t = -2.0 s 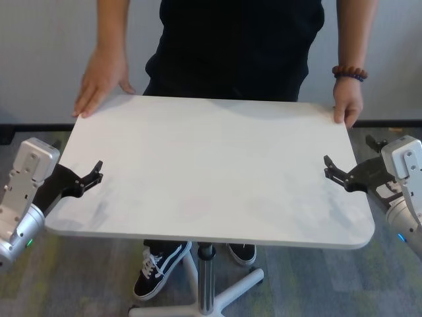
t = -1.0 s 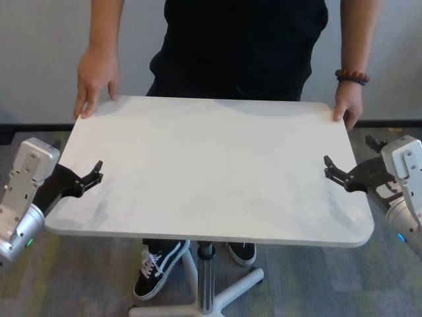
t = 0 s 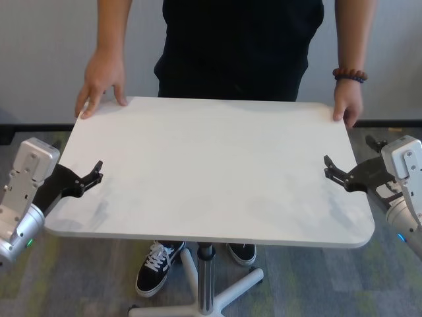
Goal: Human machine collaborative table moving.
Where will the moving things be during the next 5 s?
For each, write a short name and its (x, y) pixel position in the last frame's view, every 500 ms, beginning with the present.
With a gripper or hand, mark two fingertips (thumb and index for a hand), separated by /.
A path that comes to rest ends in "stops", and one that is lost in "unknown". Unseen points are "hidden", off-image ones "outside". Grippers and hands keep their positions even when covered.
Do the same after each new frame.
left gripper: (59, 141)/(101, 162) (59, 141)/(101, 162) (58, 140)/(100, 162) (58, 142)/(99, 169) (66, 172)/(101, 204) (73, 201)/(103, 239) (83, 226)/(106, 267) (97, 229)/(117, 269) (112, 232)/(128, 271) (108, 220)/(123, 256) (104, 213)/(118, 249)
right gripper: (368, 137)/(326, 157) (368, 137)/(326, 157) (366, 137)/(324, 158) (358, 144)/(317, 171) (344, 176)/(308, 209) (329, 209)/(299, 248) (319, 234)/(293, 277) (323, 226)/(298, 269) (328, 219)/(303, 260) (318, 220)/(296, 261) (315, 220)/(294, 262)
hand on the right: (337, 120)/(349, 127) (335, 119)/(347, 126) (335, 120)/(346, 125) (332, 121)/(345, 121) (328, 120)/(345, 124) (324, 119)/(346, 126) (320, 118)/(346, 128) stops

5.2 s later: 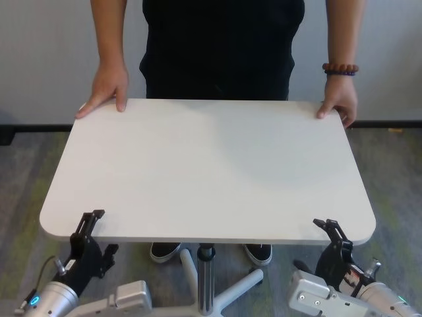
left gripper: (103, 211)/(117, 246) (104, 215)/(116, 248) (95, 206)/(109, 240) stops
right gripper: (315, 221)/(294, 262) (311, 219)/(291, 260) (307, 219)/(290, 260) (308, 219)/(290, 260) (308, 216)/(292, 256) (309, 213)/(293, 253) (304, 213)/(296, 250) (304, 212)/(298, 247) (305, 211)/(299, 246) (307, 207)/(301, 243) (308, 207)/(301, 243)
hand on the left: (121, 110)/(77, 118) (121, 110)/(77, 118) (121, 109)/(78, 118) (121, 110)/(77, 118) (122, 110)/(76, 119) (123, 110)/(76, 120) (98, 116)/(75, 119) (93, 117)/(78, 115) stops
hand on the right: (319, 117)/(345, 127) (319, 118)/(347, 131) (319, 118)/(347, 129) (319, 117)/(345, 125) (319, 116)/(345, 123) (320, 116)/(344, 122) (320, 118)/(344, 123) (323, 119)/(342, 121) (327, 120)/(338, 115) (330, 118)/(338, 114) (334, 118)/(339, 115)

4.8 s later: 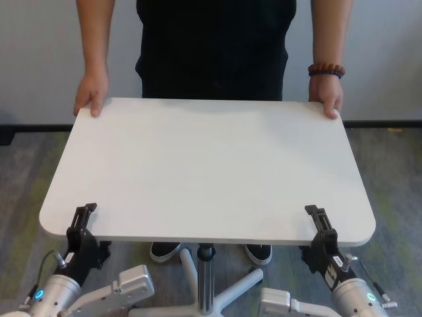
white rolling table: (208, 181) (208, 181) (208, 181) (208, 181) (208, 181) (208, 181) (208, 181) (208, 181) (209, 181) (210, 180) (213, 173)
left gripper: (94, 205)/(109, 240) (94, 205)/(109, 240) (95, 205)/(109, 239) (97, 207)/(108, 235) (99, 210)/(106, 231) (99, 211)/(105, 228) (100, 212)/(104, 225) (100, 213)/(104, 223) (100, 213)/(104, 223) (102, 211)/(106, 221) (108, 201)/(112, 211)
right gripper: (309, 207)/(301, 242) (308, 208)/(301, 243) (308, 208)/(301, 243) (307, 209)/(301, 241) (305, 213)/(302, 235) (305, 217)/(302, 229) (305, 217)/(303, 228) (305, 217)/(303, 228) (305, 217)/(303, 228) (306, 215)/(304, 226) (308, 206)/(306, 217)
hand on the left: (95, 116)/(76, 115) (88, 114)/(77, 115) (74, 110)/(78, 117) (74, 110)/(77, 117) (76, 111)/(76, 117) (79, 112)/(75, 117) (80, 113)/(75, 118) (82, 115)/(75, 118) (86, 116)/(75, 118) (89, 115)/(77, 116) (92, 108)/(79, 109)
hand on the right: (334, 118)/(338, 114) (334, 120)/(342, 117) (350, 125)/(348, 129) (347, 128)/(350, 129) (346, 129)/(350, 129) (344, 129)/(349, 129) (342, 128)/(349, 129) (340, 127)/(347, 129) (338, 126)/(347, 129) (339, 124)/(349, 127) (340, 116)/(351, 120)

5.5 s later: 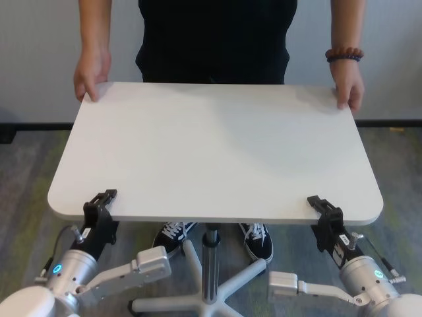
white rolling table: (215, 166) (215, 157) (216, 151) (217, 147) (220, 143) stops
left gripper: (115, 191)/(119, 201) (118, 181)/(122, 192) (121, 176)/(125, 186) (125, 170)/(128, 180) (123, 162)/(127, 173) (124, 160)/(128, 171) (124, 157)/(127, 167) (122, 154)/(125, 165) stops
right gripper: (311, 197)/(309, 208) (307, 190)/(305, 201) (304, 185)/(302, 195) (301, 181)/(299, 192) (304, 173)/(302, 184) (305, 171)/(303, 182) (306, 169)/(304, 180) (305, 168)/(303, 178) stops
hand on the left: (95, 100)/(81, 101) (99, 89)/(83, 91) (96, 85)/(86, 87) (99, 81)/(90, 82) (104, 82)/(95, 81) (106, 83)/(98, 82) stops
hand on the right: (341, 108)/(353, 114) (340, 100)/(352, 106) (341, 94)/(351, 100) (348, 91)/(351, 97) (350, 90)/(353, 95) (345, 92)/(352, 97) (344, 93)/(352, 98) (343, 94)/(351, 98) stops

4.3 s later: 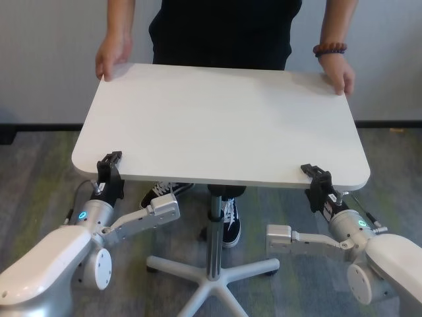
left gripper: (119, 153)/(123, 163) (120, 153)/(123, 164) (121, 153)/(124, 165) (120, 151)/(125, 170) (119, 148)/(127, 176) (118, 145)/(128, 179) (115, 149)/(128, 185) (110, 158)/(128, 193) (107, 153)/(133, 188) (105, 148)/(138, 182) (102, 143)/(142, 176)
right gripper: (303, 166)/(301, 176) (304, 165)/(302, 176) (305, 165)/(303, 176) (304, 164)/(302, 177) (304, 161)/(302, 182) (305, 157)/(301, 187) (304, 161)/(297, 196) (303, 170)/(291, 209) (304, 162)/(282, 199) (304, 154)/(273, 190) (305, 145)/(264, 181)
hand on the left: (107, 80)/(100, 79) (107, 81)/(99, 80) (108, 82)/(99, 81) (108, 82)/(99, 81) (108, 82)/(99, 81) (108, 82)/(99, 81) (105, 84)/(95, 83) (100, 87)/(90, 87) (99, 93)/(89, 92) (99, 99)/(88, 98) (98, 106)/(86, 103)
hand on the right: (340, 94)/(348, 96) (340, 94)/(349, 97) (340, 94)/(349, 97) (340, 94)/(349, 97) (339, 93)/(348, 97) (339, 93)/(348, 96) (336, 93)/(345, 96) (331, 94)/(342, 96) (335, 102)/(345, 104) (338, 110)/(349, 112) (342, 118)/(353, 120)

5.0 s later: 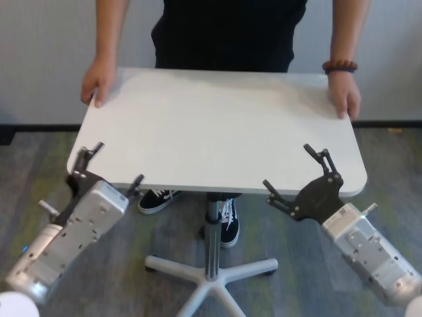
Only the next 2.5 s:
left gripper: (102, 143)/(142, 176) (70, 133)/(113, 167) (68, 130)/(111, 164) (65, 127)/(109, 161) stops
right gripper: (305, 145)/(264, 181) (297, 138)/(252, 177) (286, 137)/(244, 178) (276, 137)/(235, 180) stops
hand on the right: (342, 118)/(353, 120) (342, 114)/(353, 117) (340, 111)/(350, 114) stops

